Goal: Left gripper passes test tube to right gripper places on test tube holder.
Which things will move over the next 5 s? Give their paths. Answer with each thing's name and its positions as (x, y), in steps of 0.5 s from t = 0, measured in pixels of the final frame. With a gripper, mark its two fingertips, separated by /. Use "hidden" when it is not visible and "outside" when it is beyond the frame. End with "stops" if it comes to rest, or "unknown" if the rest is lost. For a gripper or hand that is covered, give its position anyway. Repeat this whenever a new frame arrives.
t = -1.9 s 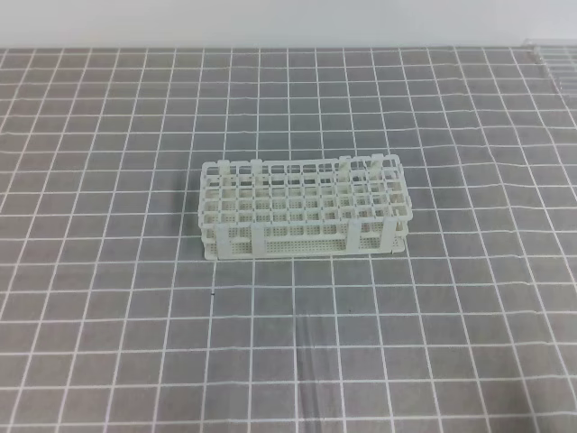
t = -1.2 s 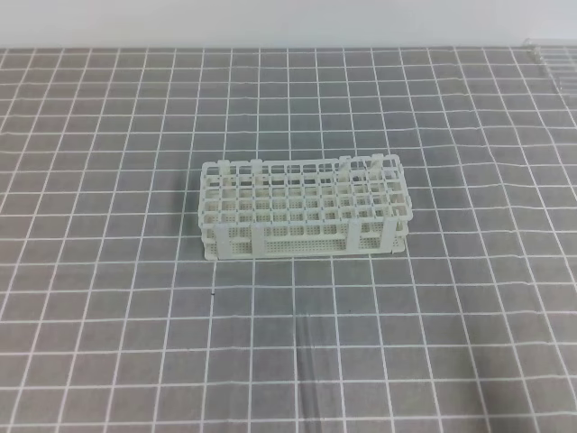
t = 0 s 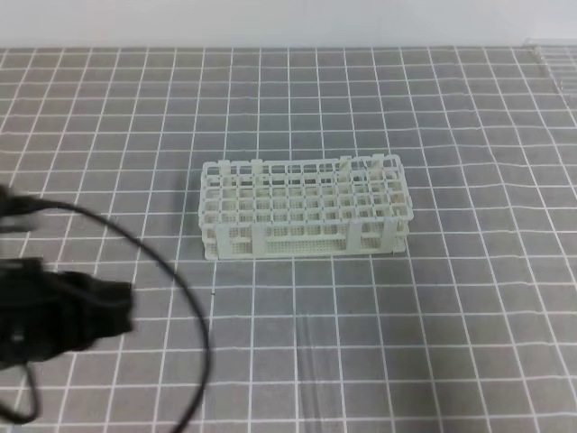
clear glass test tube: (308, 373) (308, 373) (308, 373) (308, 373) (308, 373) (308, 373) (307, 373) (308, 367) (313, 295) (212, 296) (198, 270)
left gripper: (132, 320)/(132, 290) (193, 337)/(203, 309) (254, 355)/(275, 328) (316, 372)/(347, 347) (283, 382)/(335, 396) (282, 386)/(331, 405) (288, 388)/(304, 397) (290, 376)/(304, 388) (305, 309)/(316, 294) (222, 321)/(207, 310) (217, 290)/(197, 280)
right gripper: outside outside outside outside outside outside outside outside (570, 368)/(572, 348) (452, 318)/(453, 300) (329, 277)/(332, 260)

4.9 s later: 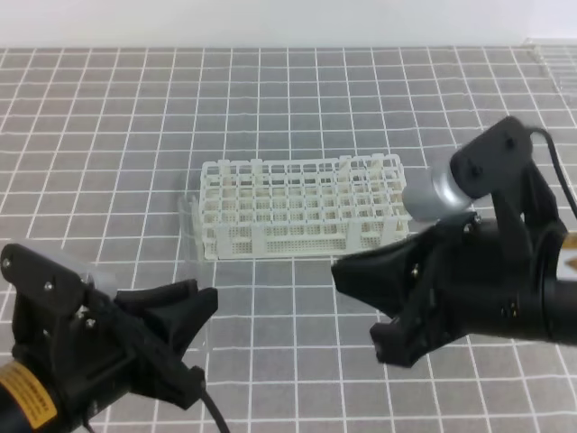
clear glass test tube: (197, 275) (205, 249) (213, 247) (221, 245) (227, 243) (229, 241) (231, 238) (249, 234) (254, 240) (252, 244) (256, 231)
left gripper: (215, 294)/(195, 285) (227, 272)/(207, 261) (231, 273)/(212, 262) (234, 275)/(216, 264) (238, 277)/(220, 264) (244, 280)/(219, 258) (249, 284)/(219, 252) (160, 315)/(133, 290) (78, 379)/(62, 360) (105, 415)/(91, 397) (106, 421)/(92, 403)
right gripper: (335, 281)/(336, 264) (306, 261)/(316, 243) (262, 241)/(289, 217) (219, 222)/(263, 192) (186, 206)/(240, 173) (191, 202)/(230, 178) (197, 198)/(219, 184) (219, 194)/(241, 181) (223, 203)/(245, 189) (222, 207)/(243, 193) (226, 194)/(248, 180)

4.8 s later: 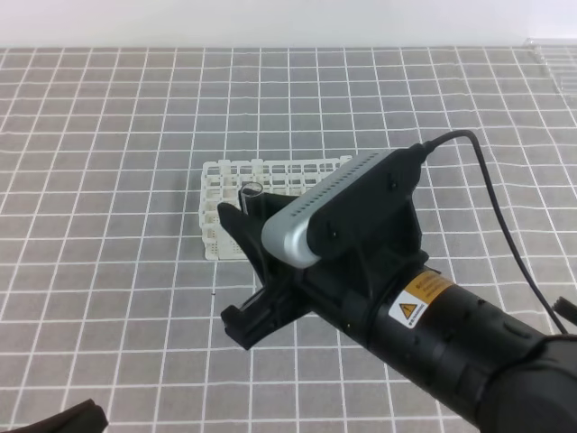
clear glass test tube: (252, 244) (261, 212) (270, 181) (221, 161) (195, 157) (196, 162) (199, 167) (202, 166) stops
right gripper: (222, 207)/(243, 193) (233, 174)/(255, 161) (245, 141)/(266, 130) (196, 114)/(216, 105) (169, 110)/(189, 101) (166, 120)/(187, 111) (171, 125)/(192, 117) (175, 124)/(197, 116) (177, 121)/(198, 114) (179, 123)/(200, 116) (181, 126)/(202, 119)

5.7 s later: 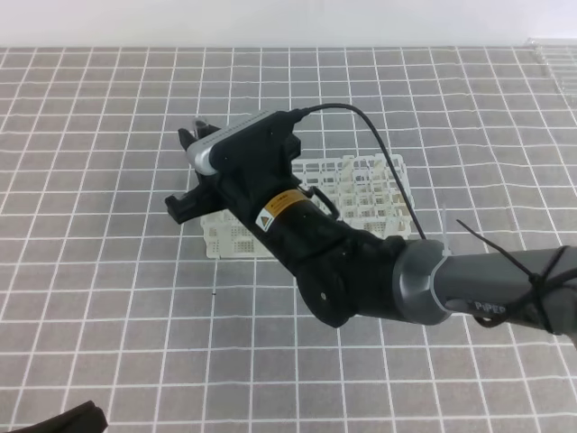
clear glass test tube: (206, 172) (210, 202) stops
left gripper: (106, 421)/(93, 404) (106, 421)/(93, 404) (106, 421)/(93, 404) (105, 423)/(92, 410) (103, 425)/(92, 416) (103, 425)/(92, 416) (102, 426)/(91, 417) (102, 428)/(91, 419) (102, 428)/(91, 419) (102, 428)/(91, 419) outside
right gripper: (182, 133)/(202, 125) (178, 138)/(217, 119) (243, 105)/(256, 93) (338, 142)/(348, 128) (432, 179)/(440, 162) outside outside outside outside outside outside

